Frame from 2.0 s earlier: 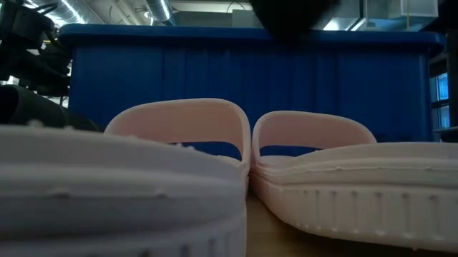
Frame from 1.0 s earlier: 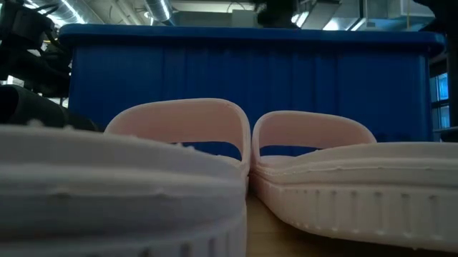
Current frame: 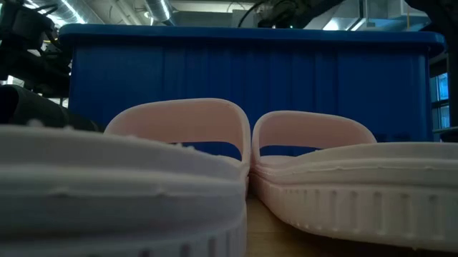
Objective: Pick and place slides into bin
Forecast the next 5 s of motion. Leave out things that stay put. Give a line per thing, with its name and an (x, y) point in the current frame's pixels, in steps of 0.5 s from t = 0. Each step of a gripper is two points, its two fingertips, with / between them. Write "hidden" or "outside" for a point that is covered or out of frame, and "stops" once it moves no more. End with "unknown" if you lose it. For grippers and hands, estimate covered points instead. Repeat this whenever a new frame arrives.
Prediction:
right gripper: (268, 100)/(263, 99) (272, 105)/(266, 104) (278, 112)/(272, 110) (286, 121)/(280, 120) (290, 126)/(284, 124) (291, 126)/(285, 124) (289, 123)/(283, 121) (273, 105)/(267, 104) (259, 78)/(254, 77) (251, 56)/(247, 54) (244, 34)/(241, 31)

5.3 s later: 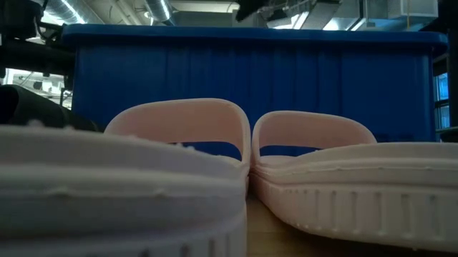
pink slide sandal: (358, 182) (358, 182) (358, 182) (358, 182) (358, 182) (364, 139) hidden hidden hidden (209, 11) hidden
right gripper: (239, 21)/(237, 17) outside outside (299, 88)/(295, 76) (306, 148)/(302, 126) (290, 142)/(292, 136) outside outside outside outside outside

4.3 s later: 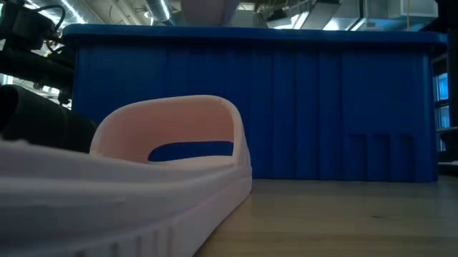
right gripper: outside outside (215, 96)/(219, 95) (220, 106)/(224, 105) (224, 112)/(228, 110) (233, 125)/(237, 124) (233, 126)/(239, 124) (230, 125)/(242, 124) (226, 121)/(240, 120) (218, 108)/(232, 107) (211, 65)/(221, 63)

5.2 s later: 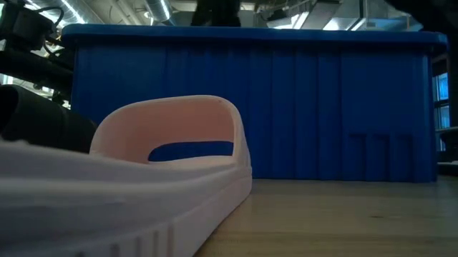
pink slide sandal: (123, 181) (123, 181) (123, 181) (122, 182) (122, 182) (126, 155) (198, 95) (201, 50) hidden (167, 13) hidden
right gripper: (210, 47)/(217, 44) outside (198, 59)/(195, 51) (186, 90)/(190, 86) (192, 126)/(196, 113) (218, 131)/(216, 123) (225, 86)/(222, 82) outside outside (188, 17)/(193, 17) (181, 55)/(186, 55)

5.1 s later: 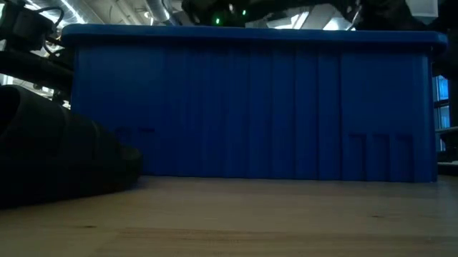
right gripper: (179, 64)/(185, 64) (171, 82)/(177, 82) (168, 89)/(174, 89) stops
left gripper: outside outside outside outside outside (136, 47)/(146, 44) (143, 59)/(153, 56) (150, 69)/(161, 67) (153, 73)/(165, 70) (153, 74)/(164, 71) (151, 77)/(162, 74)

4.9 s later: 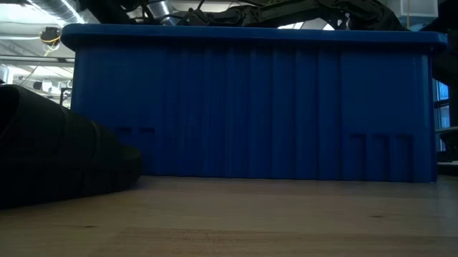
right gripper: (170, 87)/(176, 87) (172, 88)/(177, 88) (172, 88)/(177, 88) (171, 88)/(178, 88) (170, 88)/(181, 88) (170, 86)/(185, 86) (184, 73)/(200, 73) (205, 60)/(220, 60) (220, 58)/(236, 58) (232, 70)/(248, 70) (236, 71)/(252, 71)
left gripper: (150, 74)/(162, 71) (155, 86)/(163, 84) (156, 86)/(163, 84) (157, 87)/(163, 85) (157, 87)/(163, 85) (157, 86)/(163, 84) (151, 74)/(156, 72) (148, 66)/(153, 64) (147, 63)/(153, 61) (149, 66)/(154, 64) (148, 76)/(154, 74)

